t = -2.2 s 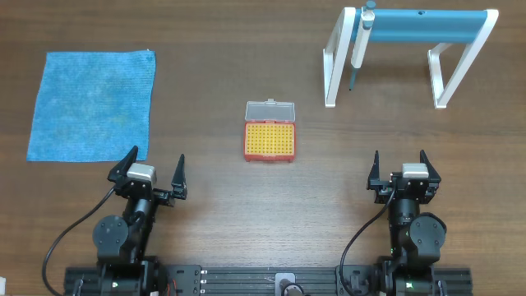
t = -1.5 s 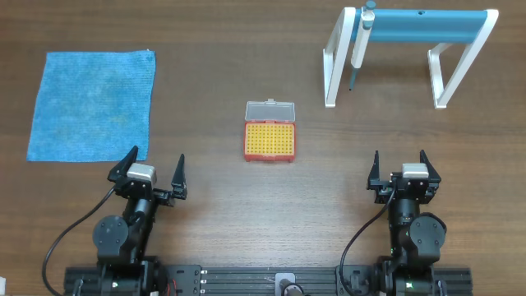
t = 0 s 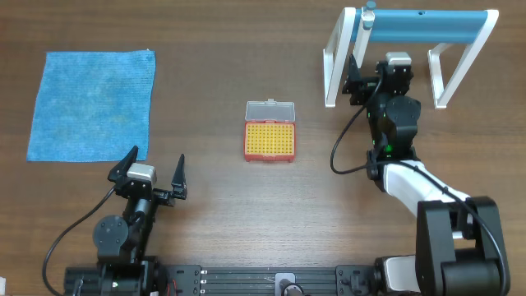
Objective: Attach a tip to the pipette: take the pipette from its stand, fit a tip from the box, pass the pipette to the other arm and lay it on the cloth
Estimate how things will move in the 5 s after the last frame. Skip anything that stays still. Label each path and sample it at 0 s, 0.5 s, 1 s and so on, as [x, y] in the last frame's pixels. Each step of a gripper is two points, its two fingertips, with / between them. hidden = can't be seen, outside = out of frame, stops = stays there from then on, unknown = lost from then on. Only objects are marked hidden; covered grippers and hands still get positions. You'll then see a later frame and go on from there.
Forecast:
white and blue pipette: [362, 44] [362, 43] [371, 40] [344, 60] [288, 97] [265, 106] [264, 102] stops
right gripper: [352, 54]/[393, 54] [350, 46]/[383, 45] [360, 41]/[383, 40] [330, 61]/[350, 60] [272, 98]/[293, 95] [250, 108]/[270, 103] [250, 102]/[270, 98] stops

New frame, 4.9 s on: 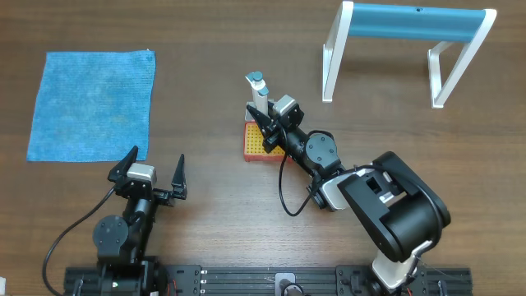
white and blue pipette: [261, 103] [260, 92] [260, 93] [266, 87] [265, 131] [264, 141] [243, 137] [191, 124] [142, 108] [93, 92] [80, 89]
yellow pipette tip: hidden [261, 136] [243, 151] [233, 158] [275, 204] [284, 215] [272, 204] [251, 187] hidden hidden hidden
left gripper: [136, 146]/[182, 154] [136, 146]/[182, 154] [136, 146]/[182, 154] [182, 161]/[196, 160] [182, 147]/[187, 146] [250, 121]/[253, 119] [244, 118]/[248, 114] [185, 104]/[190, 101] [135, 88]/[145, 86] [86, 71]/[99, 70] [74, 90]/[94, 89]
right gripper: [247, 105]/[267, 101] [242, 89]/[265, 85] [238, 103]/[253, 96] [242, 99]/[251, 92] [251, 146]/[255, 138] [253, 157]/[255, 149] [279, 148]/[280, 138] [330, 123]/[335, 114] [363, 101]/[383, 95] [396, 79]/[431, 77] [409, 96]/[450, 97]

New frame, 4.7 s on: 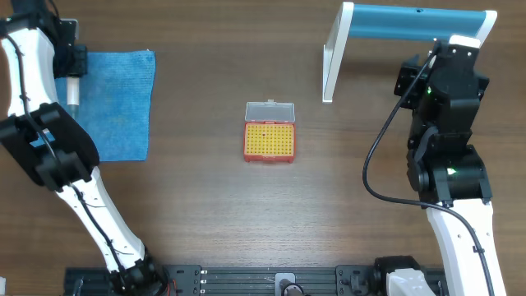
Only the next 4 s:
white and blue pipette: [73, 86] [84, 92] [95, 98] [104, 104] stops
left gripper: [66, 64]/[81, 64] [79, 107]/[103, 106] [92, 150]/[126, 148] [107, 197]/[150, 192] [95, 148]/[146, 142] [119, 155]/[164, 149] stops
right gripper: [409, 70]/[450, 70] [409, 113]/[450, 115] [409, 156]/[450, 161] [406, 197]/[448, 202] [406, 197]/[448, 202] [406, 197]/[448, 202] [392, 179]/[435, 182] [379, 161]/[422, 162] [371, 150]/[414, 150]

